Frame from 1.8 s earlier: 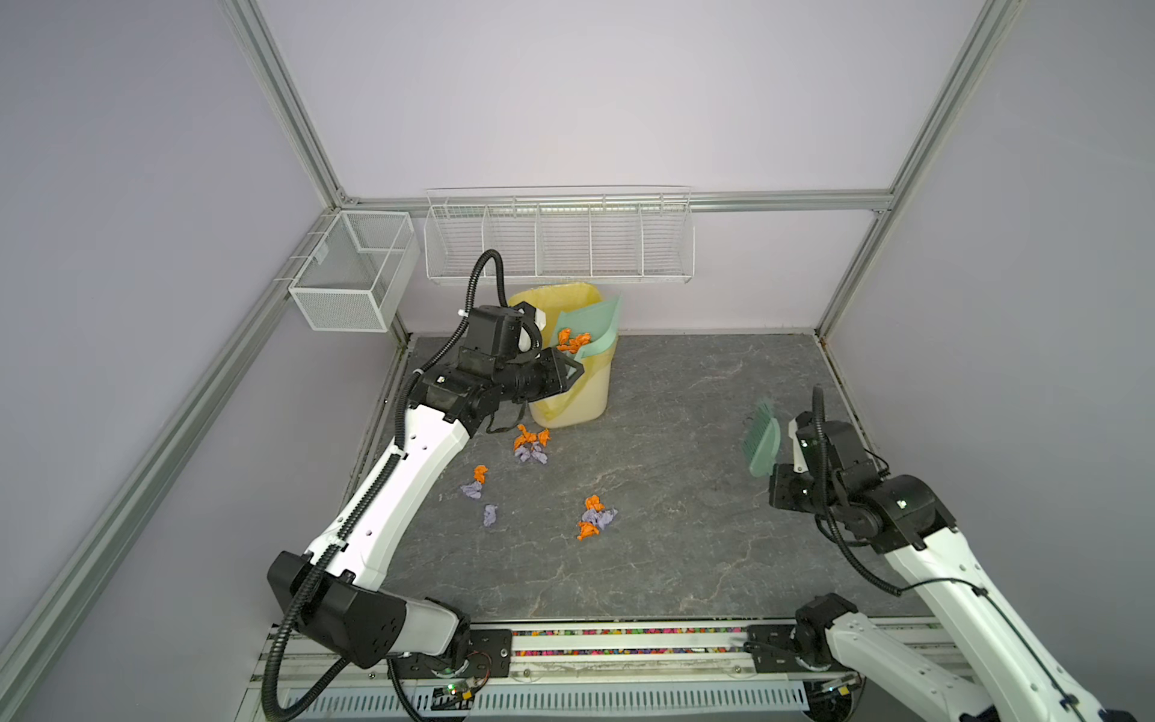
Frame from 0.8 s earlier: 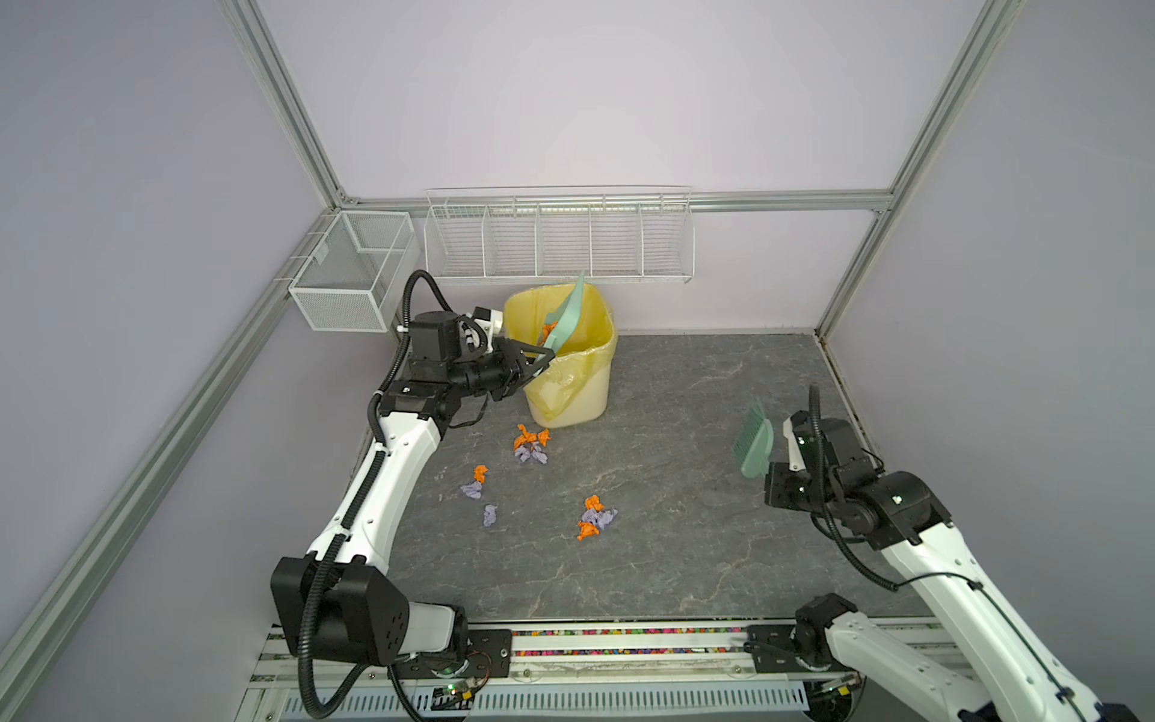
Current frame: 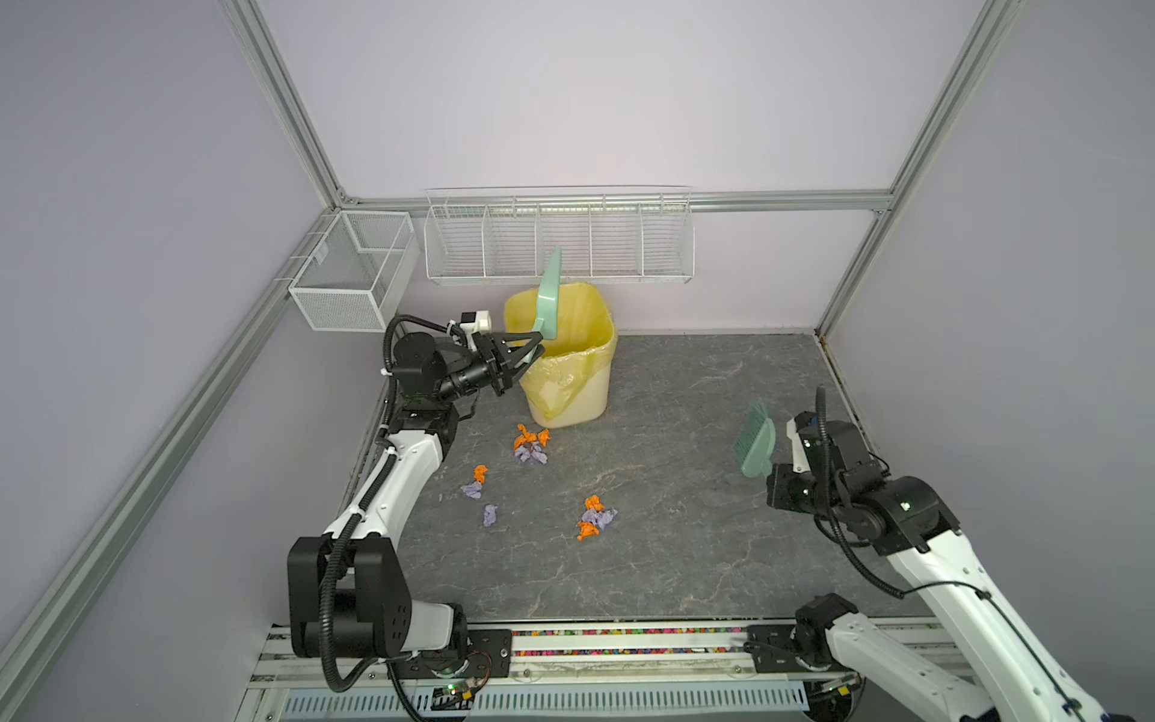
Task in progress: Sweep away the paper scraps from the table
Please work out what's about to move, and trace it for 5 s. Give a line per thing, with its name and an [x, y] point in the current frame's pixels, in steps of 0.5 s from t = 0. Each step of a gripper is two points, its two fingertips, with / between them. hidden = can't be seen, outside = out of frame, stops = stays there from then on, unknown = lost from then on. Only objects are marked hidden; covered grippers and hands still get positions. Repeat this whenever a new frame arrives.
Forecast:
green dustpan: [547, 300] [542, 293] [539, 289] [538, 289] [557, 314] [566, 341] [560, 369] [545, 412] [531, 435] [529, 439] [540, 453]
green hand brush: [756, 444] [756, 444] [755, 444] [748, 441] [726, 437] [696, 436] [658, 448] [619, 466] [599, 479] [581, 502] [591, 507]
left gripper: [541, 334]/[543, 348] [536, 329]/[541, 343] [532, 327]/[539, 341] [531, 330]/[538, 343] [546, 352]/[548, 364] [553, 376]/[552, 389] [549, 408]/[546, 421] [536, 451]/[536, 462] [521, 469]/[528, 478] [517, 470]/[526, 479] [525, 485]/[535, 494]
right gripper: [769, 482]/[776, 475] [769, 482]/[776, 475] [767, 482]/[775, 475] [761, 480]/[768, 473] [742, 478]/[749, 470] [716, 478]/[723, 470] [683, 488]/[690, 481] [647, 504]/[654, 497] [624, 516]/[632, 509] [609, 535]/[616, 527] [612, 530]/[619, 521]

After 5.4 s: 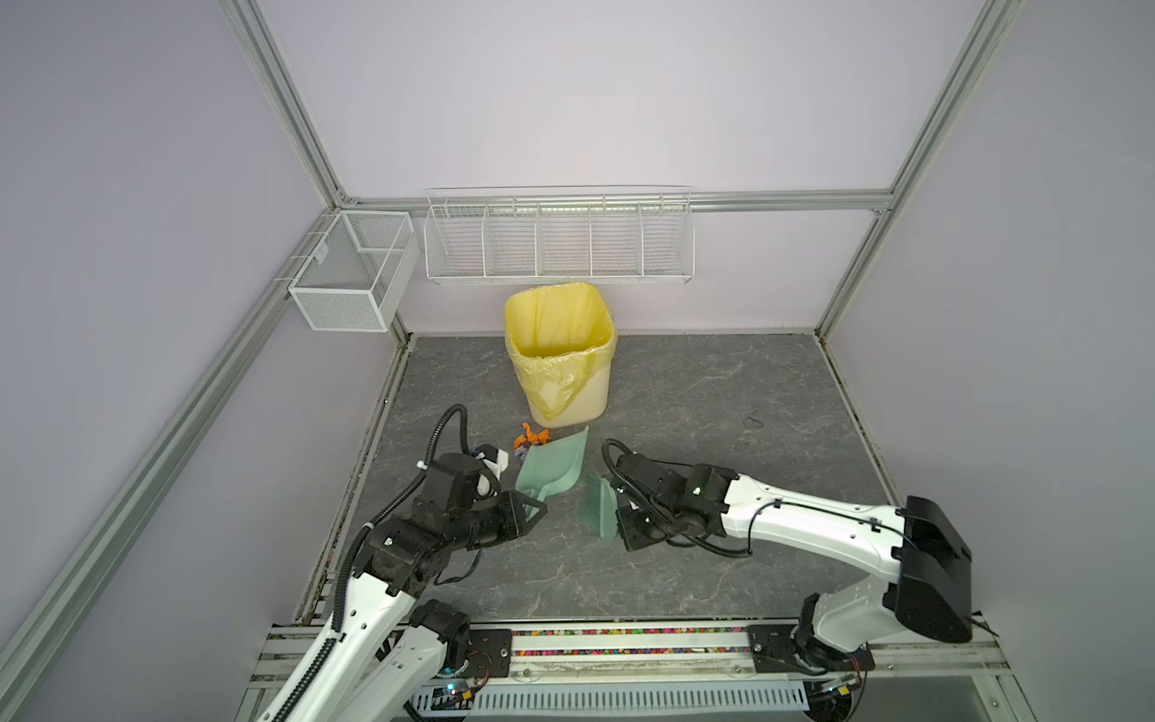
green dustpan: [550, 467] [570, 476] [566, 465] [562, 462] [563, 462] [577, 466] [593, 476] [600, 498] [607, 515] [615, 526] [624, 532]
green hand brush: [605, 507] [640, 484] [627, 464] [606, 460] [623, 462] [663, 459] [706, 454] [705, 448] [696, 446] [689, 449] [684, 454]
orange and purple paper scraps: hidden [606, 477] [604, 477] [640, 490] stops
left gripper: [534, 500]/[545, 509] [552, 503]/[565, 512] [551, 493]/[562, 502] [546, 491]/[558, 500] [546, 491]/[558, 500] [560, 494]/[571, 503] [573, 502]/[583, 512] [578, 519]/[586, 531] [584, 533]/[592, 545] [593, 542]/[602, 553] [604, 547]/[613, 557]
right gripper: [617, 520]/[624, 511] [655, 500]/[662, 491] [647, 491]/[654, 482] [622, 478]/[629, 469] [639, 475]/[646, 466] [683, 488]/[690, 480] [719, 484]/[726, 477] [711, 472]/[719, 465] [698, 465]/[707, 458] [691, 463]/[700, 456] [686, 463]/[695, 456]

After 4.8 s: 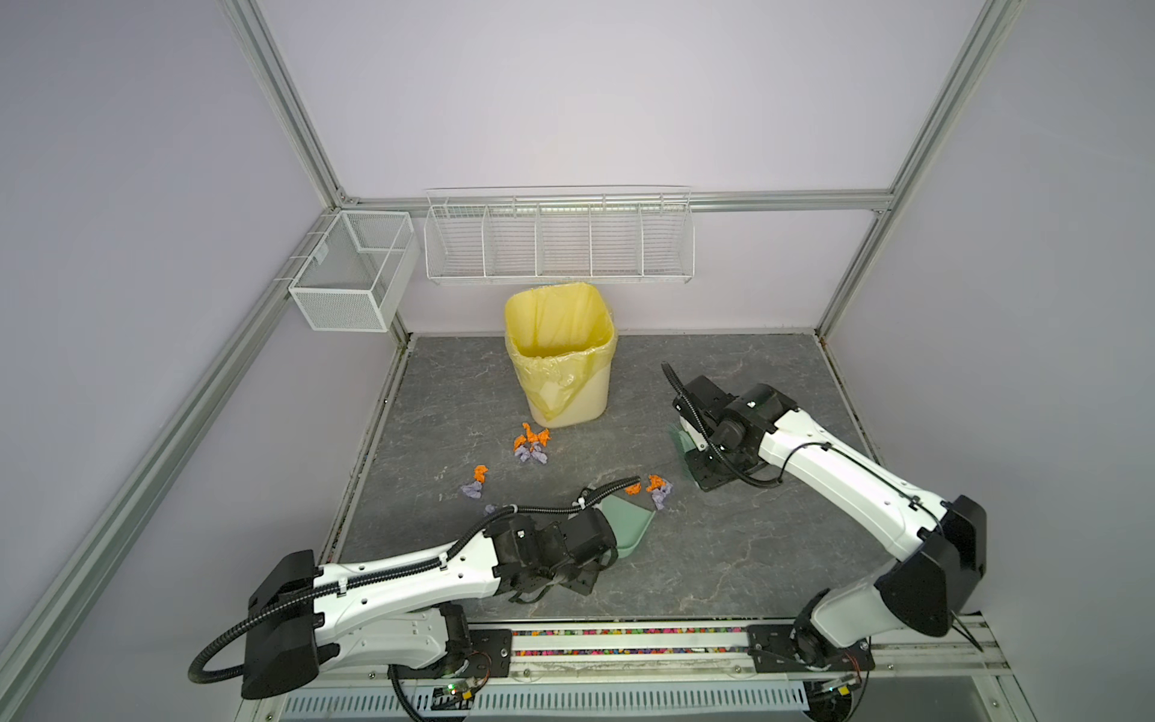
green dustpan: [621, 529] [628, 536] [628, 533] [635, 526] [637, 522] [637, 522] [633, 516] [630, 512] [625, 506] [630, 501] [640, 492]
green hand brush: [686, 453] [680, 457] [672, 462] [649, 491] [658, 474] [643, 454] [630, 489] [654, 485] [672, 468] [692, 452] [711, 449]
orange and purple paper scraps: [648, 489] [648, 489] [646, 489] [628, 491] [625, 489] [623, 488] hidden hidden hidden hidden hidden
left gripper: [601, 545]/[610, 556] [608, 549]/[617, 560] [612, 547]/[621, 558] [617, 540]/[627, 551] [619, 536]/[630, 547] [619, 535]/[630, 546] [615, 531]/[626, 541] [615, 528]/[626, 538] [611, 524]/[622, 535] [616, 519]/[627, 530] [625, 508]/[636, 519]
right gripper: [688, 464]/[697, 457] [684, 462]/[693, 455] [674, 460]/[683, 453] [661, 484]/[670, 477] [679, 479]/[686, 470] [654, 454]/[662, 447] [641, 486]/[650, 478] [671, 493]/[678, 484] [688, 489]/[696, 480] [706, 476]/[713, 468] [725, 476]/[732, 469]

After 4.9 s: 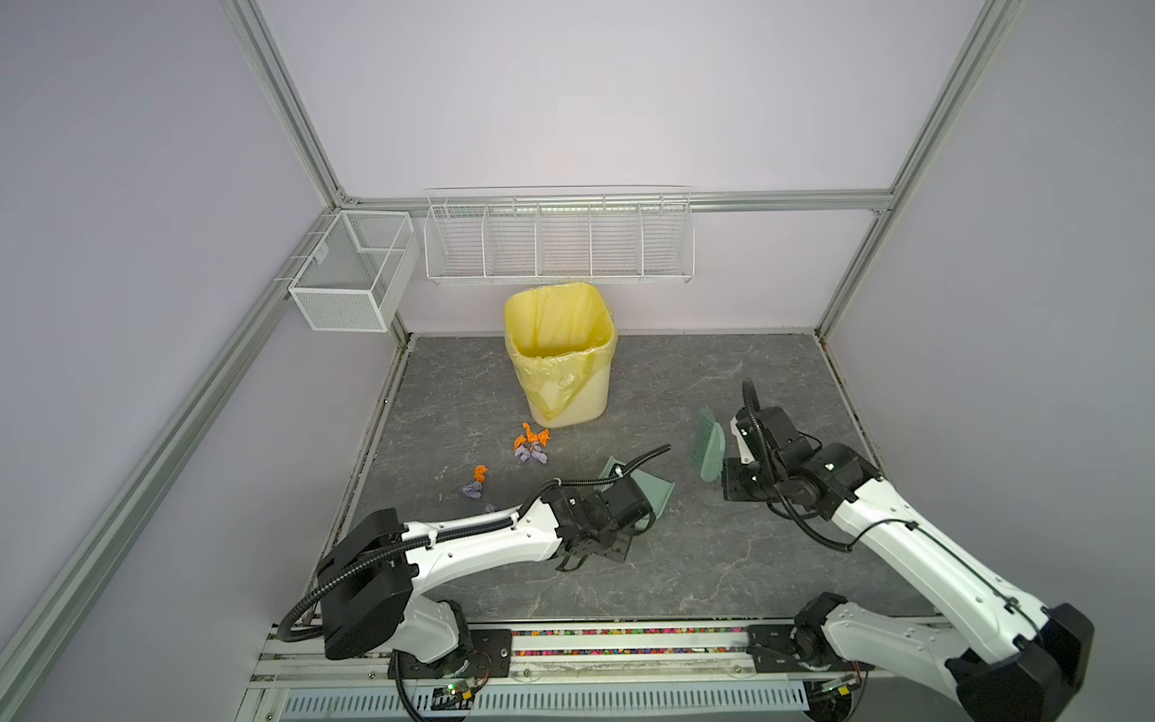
green dustpan: [637, 495] [650, 480] [668, 458] [672, 433] [675, 412] [664, 380] [648, 352] [629, 331] [607, 326] [585, 324] [574, 319]
orange and purple paper scraps: hidden hidden [653, 451] [657, 425] [659, 403] [648, 376] [630, 351] [614, 335] [589, 332] [567, 332] [559, 328]
left gripper: [623, 511]/[633, 522] [633, 498]/[644, 509] [644, 478]/[655, 489] [646, 454]/[657, 463] [648, 433]/[659, 442] [637, 403]/[648, 412] [623, 377]/[635, 384] [611, 360]/[621, 369] [595, 355]/[604, 366] [576, 352]/[582, 362] [568, 347]/[571, 360]
right gripper: [724, 475]/[731, 467] [731, 480]/[738, 473] [736, 484]/[744, 477] [735, 488]/[742, 481] [734, 492]/[742, 485] [733, 493]/[740, 486] [734, 494]/[741, 487] [728, 494]/[735, 487] [723, 493]/[730, 486] [727, 494]/[734, 487] [738, 493]/[745, 486]

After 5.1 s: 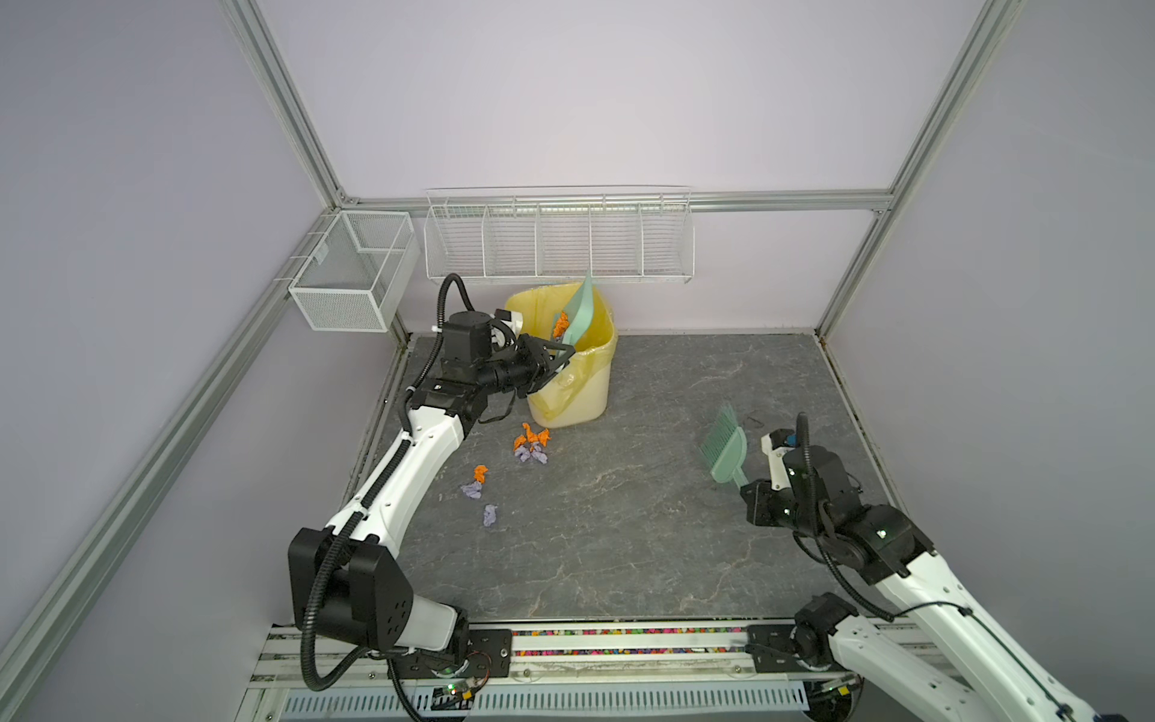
green dustpan: [574, 318] [565, 311] [556, 310] [550, 306] [550, 325] [546, 374] [523, 421] [512, 442] [496, 440] [480, 437] [473, 434]
green hand brush: [725, 449] [731, 452] [733, 450] [725, 445] [705, 449] [679, 457] [652, 455] [639, 449] [599, 452] [558, 457] [534, 457]
left gripper: [568, 347]/[570, 359] [564, 338]/[565, 352] [558, 336]/[560, 351] [552, 332]/[557, 348] [549, 359]/[551, 374] [541, 417]/[543, 428] [519, 459]/[527, 468] [507, 478]/[518, 486] [491, 472]/[503, 479] [475, 468]/[488, 476] [467, 466]/[480, 474]
right gripper: [740, 493]/[747, 486] [744, 496]/[751, 488] [745, 494]/[753, 487] [737, 487]/[745, 480] [720, 491]/[727, 484] [697, 498]/[705, 490] [673, 495]/[680, 487] [661, 489]/[668, 480] [621, 487]/[628, 478] [580, 487]/[587, 477] [552, 480]/[558, 471]

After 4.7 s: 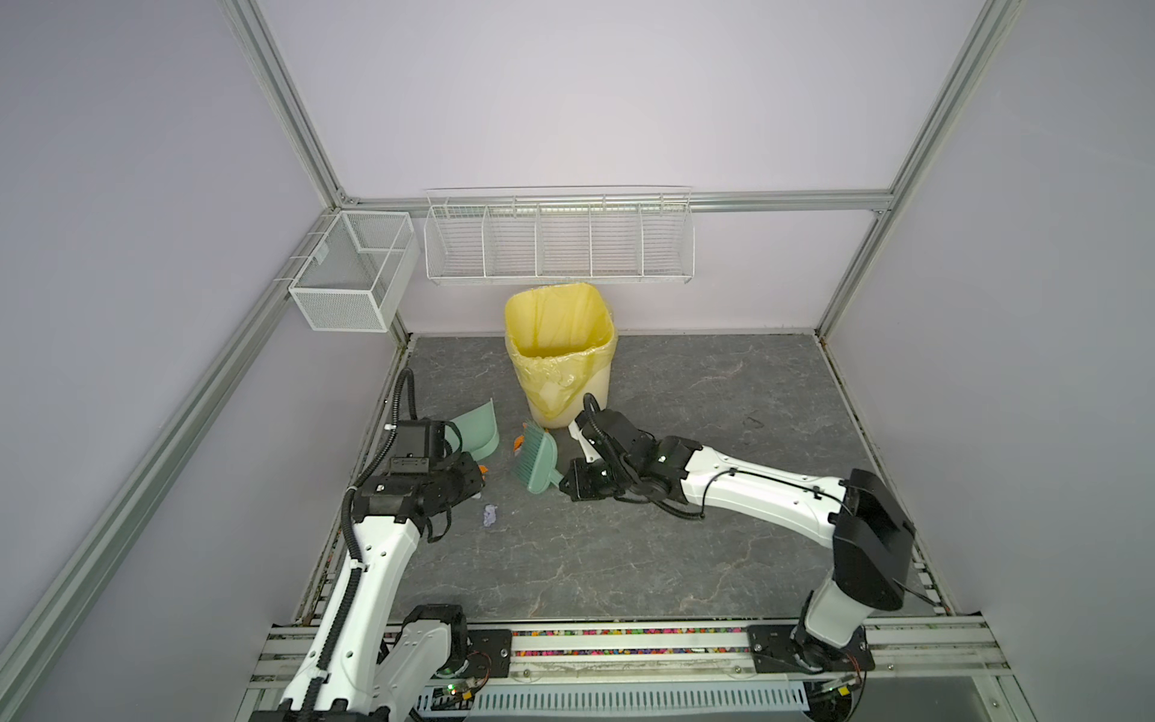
green dustpan: [473, 435] [473, 433] [473, 431] [475, 430] [479, 426] [505, 430] [534, 435] [559, 437] [582, 451] [604, 474] [617, 498]
green hand brush: [538, 460] [530, 454] [529, 450] [538, 451] [570, 458] [608, 460] [648, 462] [656, 433] [672, 416] [676, 411] [671, 406]
orange and purple paper scraps: [531, 444] hidden hidden [561, 439] hidden hidden [643, 475] stops
left gripper: [467, 467]/[480, 475] [467, 465]/[480, 472] [468, 463]/[481, 471] [469, 462]/[482, 469] [474, 459]/[487, 466] [497, 463]/[510, 469] [523, 467]/[536, 473] [543, 470]/[556, 477] [561, 483]/[574, 490] [580, 506]/[592, 514] [599, 529]/[612, 536]
right gripper: [559, 487]/[567, 478] [545, 474]/[551, 464] [540, 467]/[546, 456] [550, 469]/[556, 460] [584, 480]/[591, 471] [624, 485]/[631, 476] [664, 489]/[671, 480] [672, 466]/[679, 457] [688, 449]/[696, 442] [687, 437]/[696, 430] [677, 430]/[686, 422]

